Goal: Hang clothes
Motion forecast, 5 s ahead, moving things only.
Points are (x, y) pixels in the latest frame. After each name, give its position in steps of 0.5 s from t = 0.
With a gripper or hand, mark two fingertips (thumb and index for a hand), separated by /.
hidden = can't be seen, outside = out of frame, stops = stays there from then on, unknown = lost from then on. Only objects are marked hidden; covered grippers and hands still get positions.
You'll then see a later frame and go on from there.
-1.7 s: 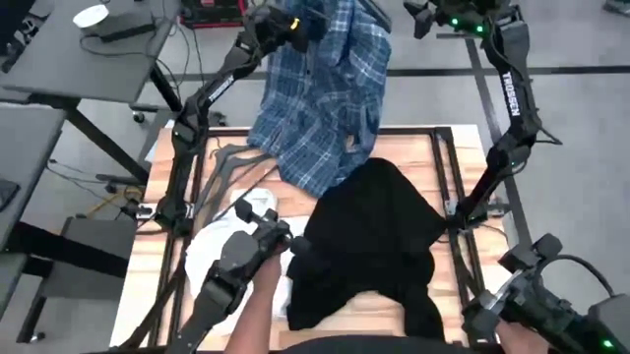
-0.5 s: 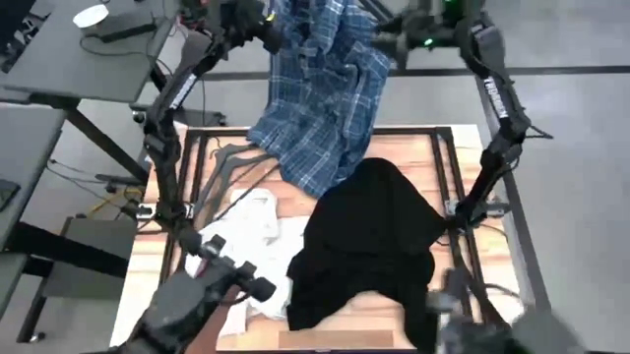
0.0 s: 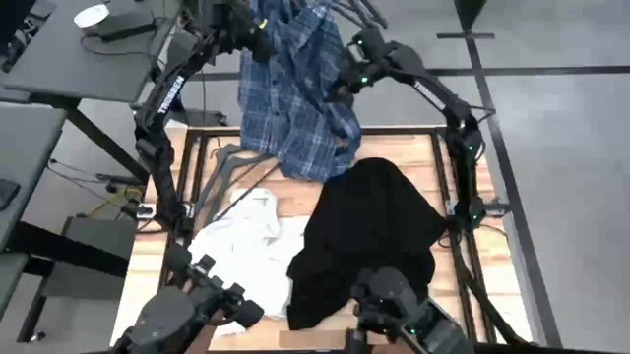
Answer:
blue plaid shirt: (299, 89) (314, 92) (327, 91) (331, 82) (329, 79) (336, 75) (351, 61) (359, 59) (357, 58) (347, 61) (334, 65)
hand on the right: (372, 346)/(390, 332) (398, 342)/(417, 333) (426, 340)/(445, 333) (441, 342)/(459, 323) (381, 323)/(394, 306) (366, 307)/(387, 295) (403, 258)/(425, 250) (420, 236)/(440, 231) (414, 222)/(434, 218) (403, 251)/(428, 243) (406, 266)/(432, 257)
robot's right gripper: (325, 98)/(328, 90) (348, 67)/(352, 55) (346, 70)/(350, 54) (368, 75)/(376, 66) (319, 91)/(323, 81) (332, 102)/(341, 96) (371, 64)/(382, 58) (382, 44)/(393, 36) (382, 13)/(395, 3) (360, 40)/(370, 41) (373, 65)/(384, 64)

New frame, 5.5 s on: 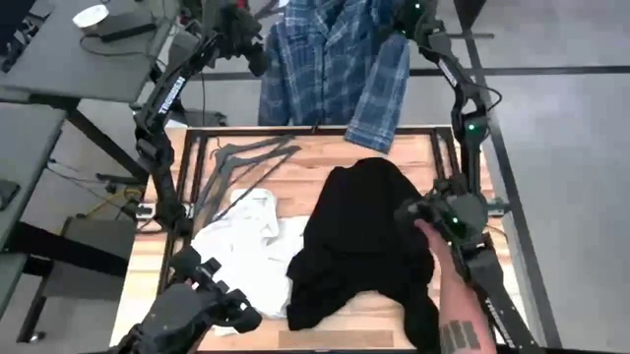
gray hanger: (235, 171) (235, 171) (235, 171) (235, 171) (235, 171) (235, 171) (235, 169) (239, 154) (262, 151) (273, 146) (273, 144)
hand on the right: (415, 222)/(438, 218) (421, 262)/(446, 257) (445, 341)/(469, 331) outside outside outside outside outside outside outside outside
robot's left gripper: (255, 35)/(263, 44) (254, 40)/(262, 49) (274, 97)/(281, 104) (274, 134)/(281, 141) (241, 162)/(248, 169) (238, 172)/(245, 178) (243, 178)/(244, 179) (251, 165)/(252, 165) (262, 163)/(263, 164) (265, 159)/(265, 159) (268, 157)/(268, 158)
robot's right gripper: (379, 16)/(392, 8) (378, 35)/(390, 29) (373, 47)/(380, 37) (362, 100)/(368, 92) (342, 120)/(347, 113) (334, 133)/(340, 126) (335, 133)/(340, 126) (337, 129)/(343, 127) (336, 133)/(344, 135) (318, 134)/(324, 137) (318, 127)/(321, 130)

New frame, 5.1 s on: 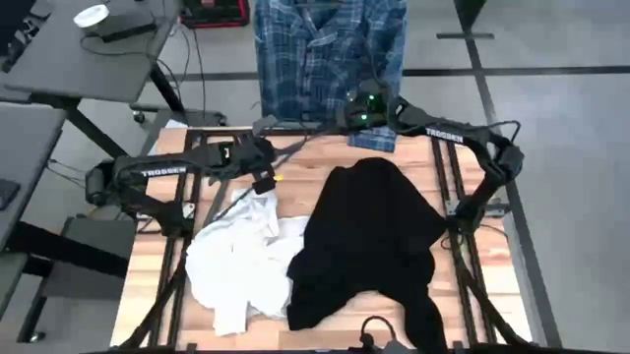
gray hanger: (273, 144) (282, 131) (328, 118) (369, 123) (385, 130) (386, 139) stops
robot's left gripper: (268, 157)/(268, 158) (271, 159)/(272, 161) (283, 162)/(285, 166) (308, 176)/(314, 181) (321, 183)/(327, 188) (325, 181)/(330, 187) (327, 164)/(330, 172) (335, 173)/(335, 181) (336, 177)/(334, 186) (337, 181)/(334, 190) (338, 183)/(338, 183)
robot's right gripper: (318, 127)/(321, 129) (326, 117)/(326, 117) (382, 101)/(383, 100) (425, 124)/(426, 123) (436, 129)/(437, 129) (435, 135)/(436, 135) stops

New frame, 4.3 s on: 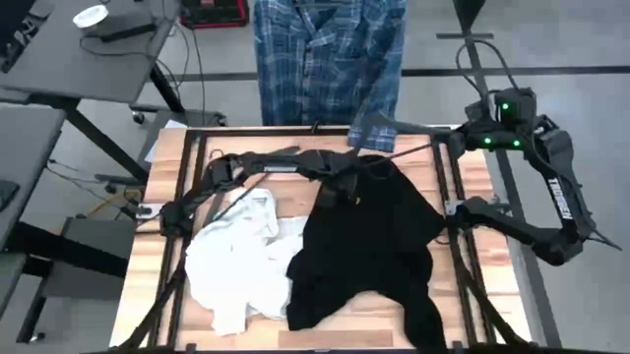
black shirt: (367, 246) (367, 246) (366, 247) (364, 251) (361, 255) (355, 256) (352, 255) (352, 257) (351, 260) (348, 247) (346, 230)
gray hanger: (388, 138) (387, 139) (387, 140) (379, 151) (371, 163) (362, 154) (357, 153) (358, 168) (359, 182) (374, 149) (391, 145)
robot's left gripper: (339, 181)/(336, 190) (338, 182)/(337, 186) (342, 179)/(342, 179) (345, 176)/(345, 176) (344, 161)/(344, 161) (328, 161)/(328, 161) (317, 172)/(317, 172) (293, 208)/(293, 208) (291, 224)/(291, 224) (312, 228)/(312, 229) (301, 237)/(301, 237)
robot's right gripper: (435, 136)/(436, 135) (435, 137)/(435, 136) (434, 137)/(434, 137) (432, 139)/(432, 139) (418, 157)/(418, 157) (419, 145)/(419, 144) (413, 142)/(413, 142) (421, 136)/(421, 135) (421, 171)/(421, 171) (425, 160)/(426, 160) (432, 177)/(433, 177)

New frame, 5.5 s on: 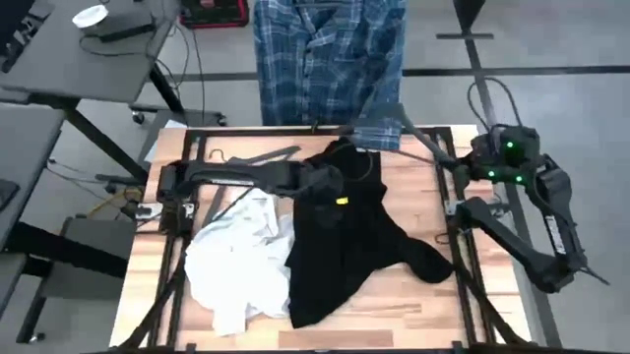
black shirt: (348, 230) (348, 231) (348, 246) (349, 246) (349, 245) (349, 243) (348, 240) (347, 236) (346, 235) stops
gray hanger: (393, 134) (393, 135) (393, 136) (391, 138) (389, 133) (385, 134) (379, 137) (373, 140) (369, 139) stops
robot's left gripper: (332, 196)/(332, 196) (330, 214)/(330, 214) (344, 233)/(344, 233) (316, 170)/(319, 172) (313, 172)/(317, 180) (317, 175)/(319, 180) (305, 162)/(305, 162) (304, 149)/(304, 149) (301, 148)/(301, 148) (303, 147)/(303, 147) (300, 138)/(300, 138)
robot's right gripper: (440, 163)/(441, 162) (440, 163)/(441, 162) (440, 165)/(441, 164) (437, 164)/(438, 163) (437, 160)/(438, 159) (437, 158)/(438, 157) (437, 163)/(437, 162) (431, 167)/(432, 166) (435, 157)/(435, 155) (431, 161)/(432, 159) (432, 152)/(433, 150)

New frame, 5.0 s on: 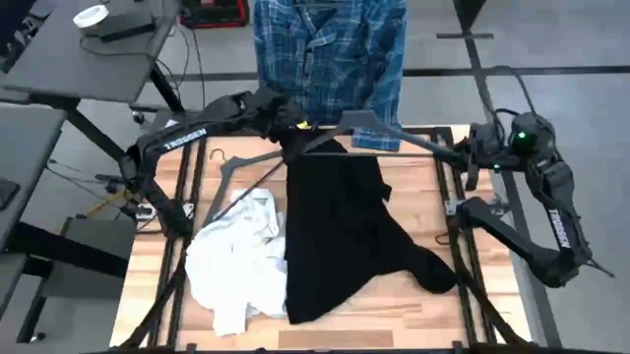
black shirt: (345, 230) (344, 230) (341, 226) (332, 217) (323, 207) (310, 202) (294, 200) (282, 200) stops
gray hanger: (366, 138) (367, 139) (364, 134) (351, 137) (338, 141) (327, 145) (317, 150) (306, 154) stops
robot's left gripper: (300, 138)/(300, 138) (297, 138)/(297, 138) (306, 135)/(306, 135) (314, 129)/(314, 129) (319, 115)/(319, 115) (320, 113)/(320, 113) (322, 109)/(322, 110) (302, 106)/(307, 114) (280, 111)/(285, 119) (242, 131)/(248, 139) (261, 168)/(265, 175)
robot's right gripper: (432, 152)/(433, 150) (435, 153)/(436, 151) (431, 146)/(431, 144) (422, 138)/(422, 136) (404, 144)/(403, 142) (384, 158)/(384, 156) (370, 158)/(370, 157) stops

